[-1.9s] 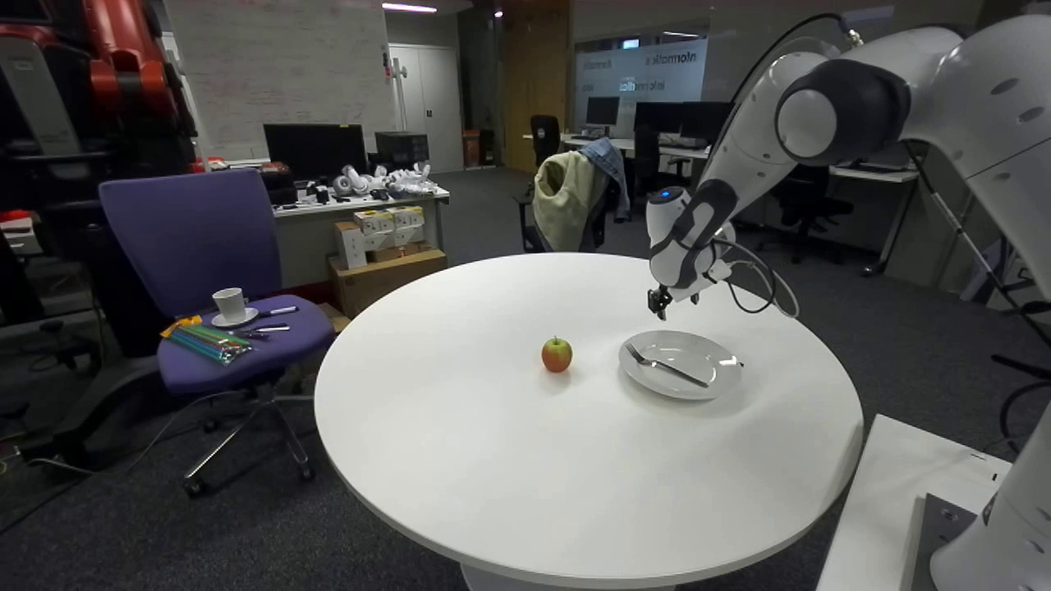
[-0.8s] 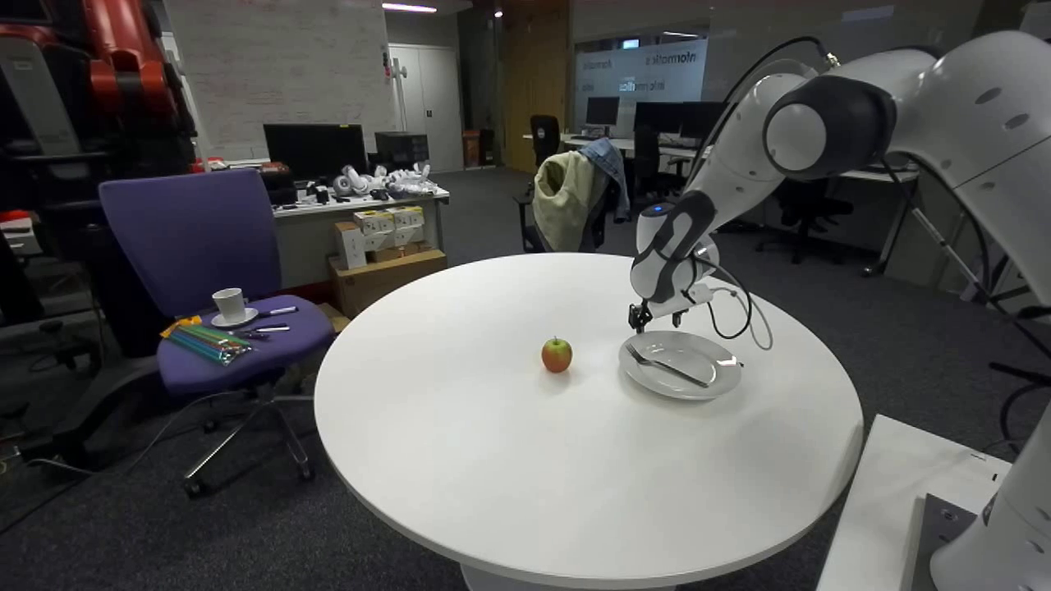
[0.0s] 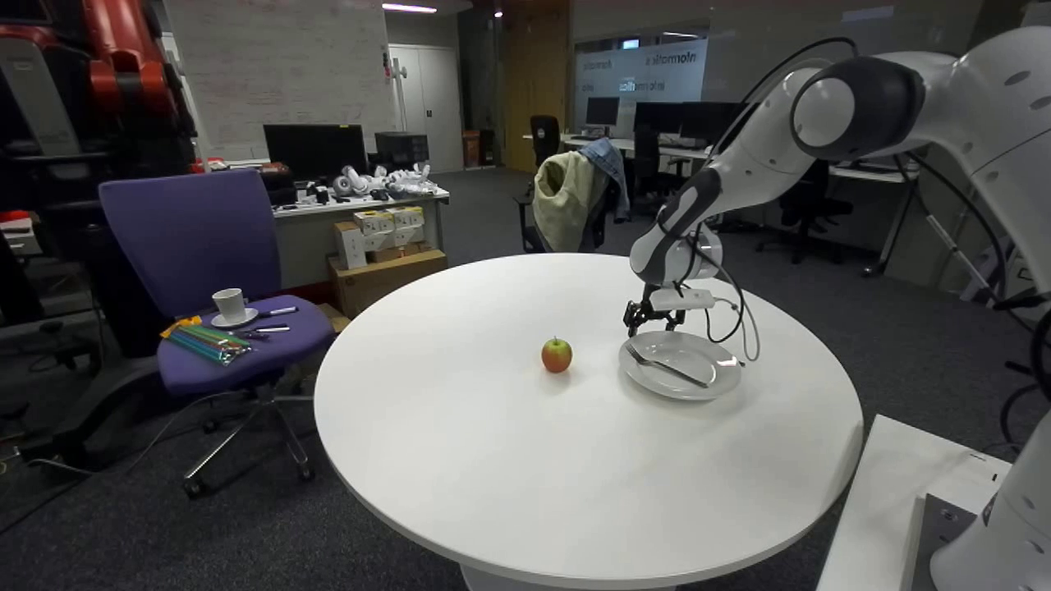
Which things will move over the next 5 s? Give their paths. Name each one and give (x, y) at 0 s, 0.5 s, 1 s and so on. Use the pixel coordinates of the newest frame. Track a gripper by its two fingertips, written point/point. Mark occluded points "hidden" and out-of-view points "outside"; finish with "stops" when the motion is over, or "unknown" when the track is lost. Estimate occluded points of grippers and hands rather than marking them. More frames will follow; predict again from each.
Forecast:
white round plate: (680, 364) (683, 370) (685, 376) (688, 382) (693, 389) (705, 397) stops
metal fork: (667, 368) (670, 372) (672, 379) (675, 384) (680, 390) (689, 397) stops
gripper: (666, 336)/(634, 339) (671, 337)/(639, 338) (666, 341)/(634, 343) (660, 350)/(628, 352) (674, 355)/(641, 358) (694, 360)/(660, 362) (686, 360)/(652, 364) (677, 358)/(644, 362) (676, 355)/(643, 359) (675, 315)/(651, 326) (707, 301)/(693, 319)

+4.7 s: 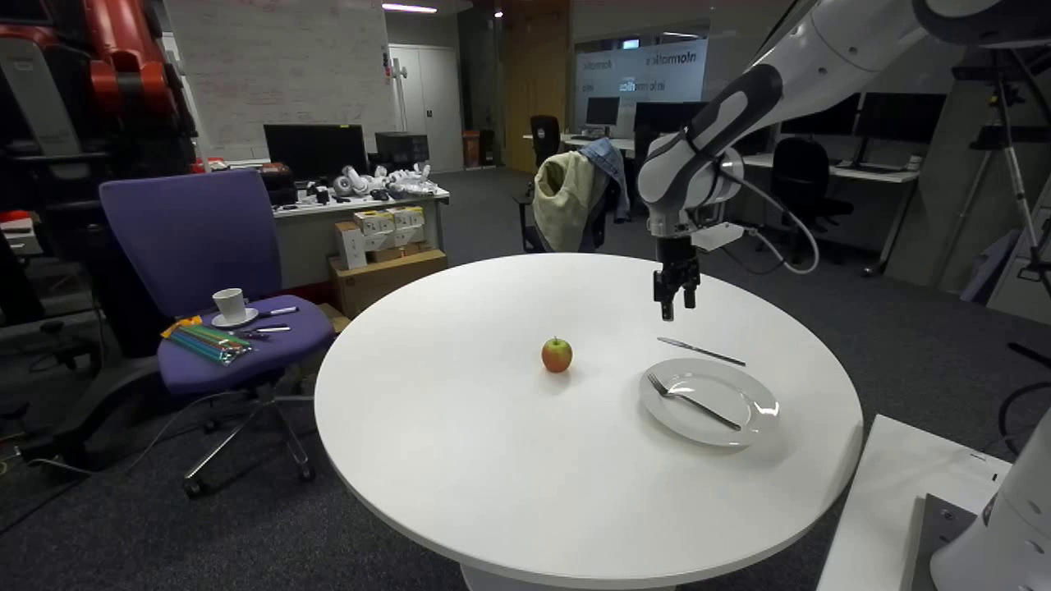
gripper: (690, 308)/(670, 321) (720, 300)/(708, 320) (718, 302)/(706, 322) (722, 302)/(708, 322) (730, 301)/(714, 320) (725, 308)/(713, 326) (717, 321)/(707, 337) (720, 332)/(709, 347) stops

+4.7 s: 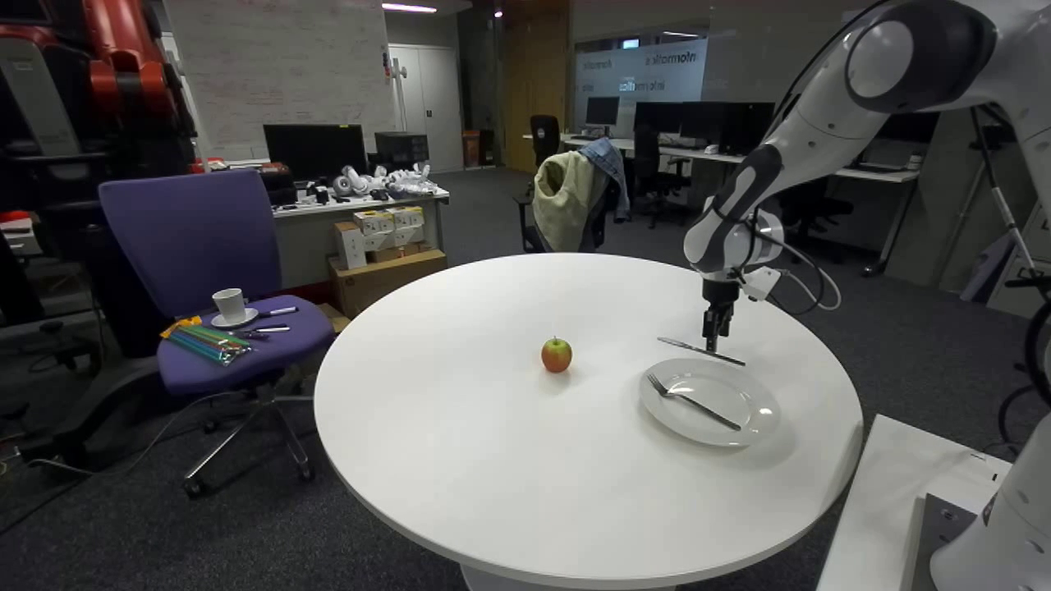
metal table knife: (701, 351) (701, 351) (701, 351) (702, 349) (703, 347) (703, 343) (703, 337) (696, 326) (693, 330) (696, 338) (710, 356)
gripper: (724, 336)/(713, 351) (722, 339)/(711, 354) (720, 345)/(710, 358) (713, 347)/(711, 351) (713, 348)/(711, 350) (712, 344)/(711, 346) (714, 339)/(712, 341) (706, 326)/(704, 328) (704, 332)/(703, 333) (704, 339)/(702, 341) (721, 356)/(719, 358)

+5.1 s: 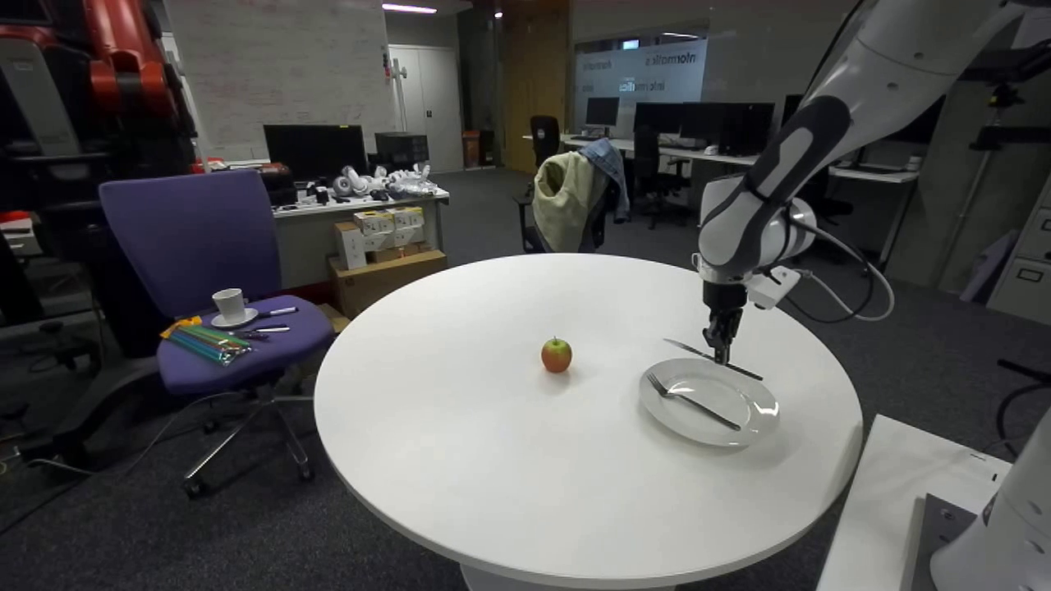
metal table knife: (713, 360) (711, 376) (709, 378) (707, 381) (705, 383) (700, 385) (686, 381) (671, 377) (672, 378) (677, 381) (682, 384)
gripper: (722, 360)/(720, 362) (720, 379)/(717, 381) (719, 381)/(717, 383) (727, 385)/(725, 387) (729, 385)/(728, 388) (708, 388)/(706, 391) (689, 380)/(687, 383) (679, 377)/(677, 379) (676, 377)/(674, 380) (682, 380)/(681, 383) (692, 385)/(690, 388)

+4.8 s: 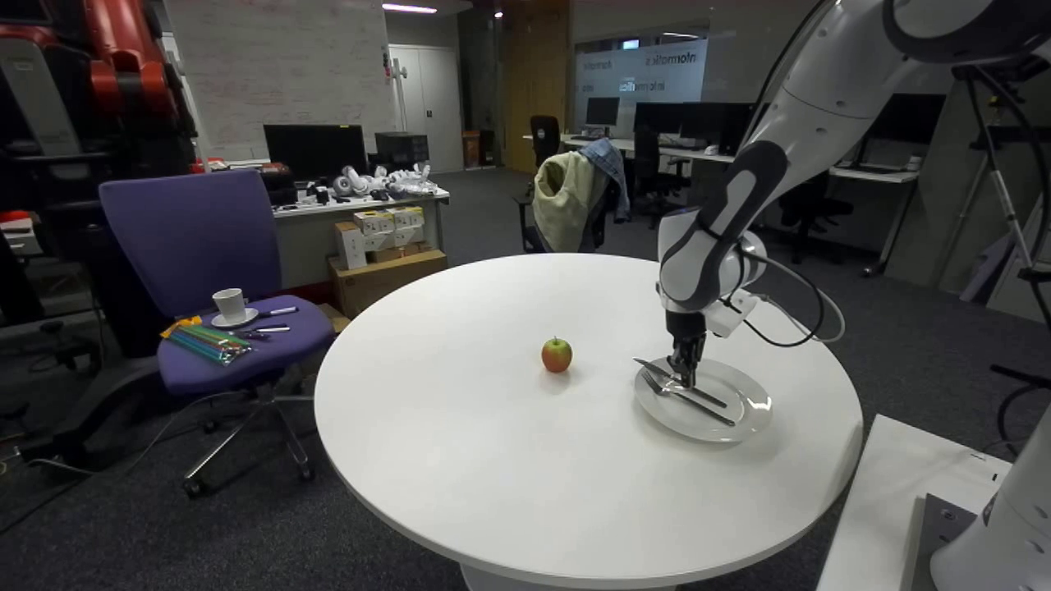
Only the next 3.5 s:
metal table knife: (680, 382) (685, 386) (690, 389) (696, 392) (705, 395) stops
gripper: (689, 384)/(687, 386) (698, 389)/(696, 391) (700, 390)/(698, 392) (705, 392)/(703, 395) (710, 394)/(708, 397) (734, 399)/(727, 407) (753, 388)/(736, 407) (747, 334)/(726, 353)

